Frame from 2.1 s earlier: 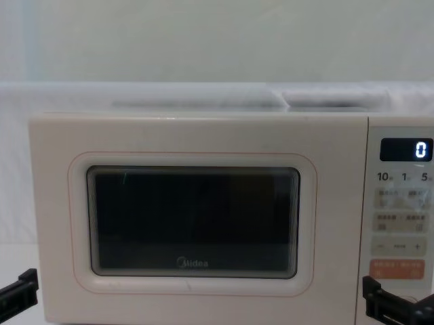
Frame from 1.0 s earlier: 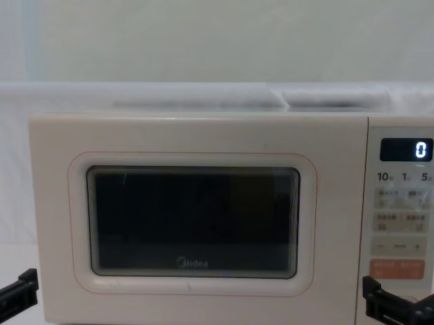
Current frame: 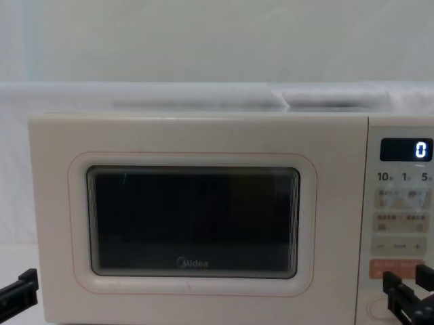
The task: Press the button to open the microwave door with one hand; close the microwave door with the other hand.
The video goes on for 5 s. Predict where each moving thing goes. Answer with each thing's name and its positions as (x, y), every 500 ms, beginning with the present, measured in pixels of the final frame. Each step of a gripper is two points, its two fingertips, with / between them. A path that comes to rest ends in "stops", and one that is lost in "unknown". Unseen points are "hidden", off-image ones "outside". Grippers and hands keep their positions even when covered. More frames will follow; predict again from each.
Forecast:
right gripper: (388, 280)/(419, 273) (402, 283)/(422, 278) (416, 286)/(425, 284) (418, 292)/(425, 291) (418, 299)/(425, 298) (416, 305)/(423, 304) (407, 307)/(414, 306) (402, 307)/(408, 306) (402, 308)/(408, 306) (398, 306)/(405, 305) (394, 304)/(401, 302)

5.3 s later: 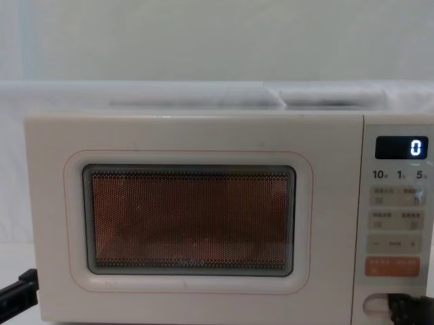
microwave door with window: (195, 217) (198, 217) (206, 216) (206, 217) (203, 221) (203, 220) (216, 229) (168, 249) (48, 244) (29, 243) (31, 244)
oval door release button: (388, 305) (391, 303) (398, 303) stops
right gripper: (391, 302)/(398, 301) (393, 300)/(400, 299) (401, 299)/(408, 298) (401, 299)/(408, 298) (397, 302)/(403, 301) (395, 303)/(402, 302) (394, 301)/(401, 299) (397, 301)/(404, 299) (389, 317)/(396, 316) (395, 303)/(402, 302) outside

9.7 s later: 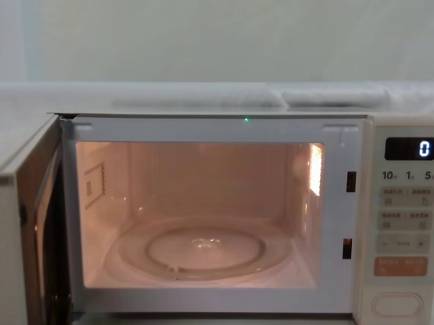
microwave door with window: (31, 244) (31, 244) (31, 244) (31, 244) (31, 244) (31, 244) (32, 244) (70, 245) (140, 247) (178, 245) (197, 242)
left gripper: outside outside outside outside outside outside outside outside (94, 167)/(87, 165) (128, 168)/(120, 166) (156, 170)/(148, 168)

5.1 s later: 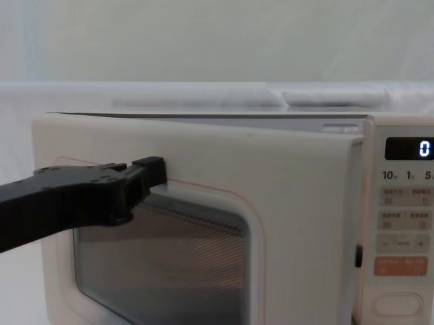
microwave door with window: (200, 242) (213, 237) (215, 234) (217, 230) (214, 226) (209, 221) (206, 219) (203, 218) stops
left gripper: (161, 171)/(153, 168) (193, 166)/(185, 163) (214, 159)/(205, 157) (233, 154)/(224, 152) (239, 154)/(230, 152) (242, 147)/(233, 145) (239, 144)/(231, 142) (235, 143)/(226, 141) (235, 135)/(227, 133) (215, 125)/(207, 124) (140, 143)/(132, 141)

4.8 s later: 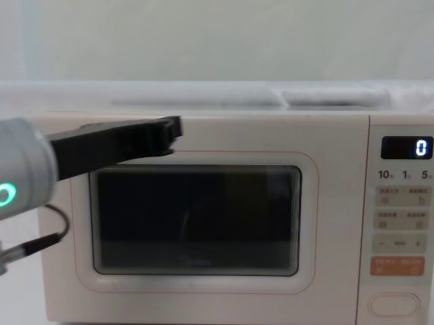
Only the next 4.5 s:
left gripper: (178, 127)/(172, 125) (81, 167)/(73, 165) (35, 202)/(27, 200) outside (10, 261)/(3, 259) (15, 261)/(9, 259) stops

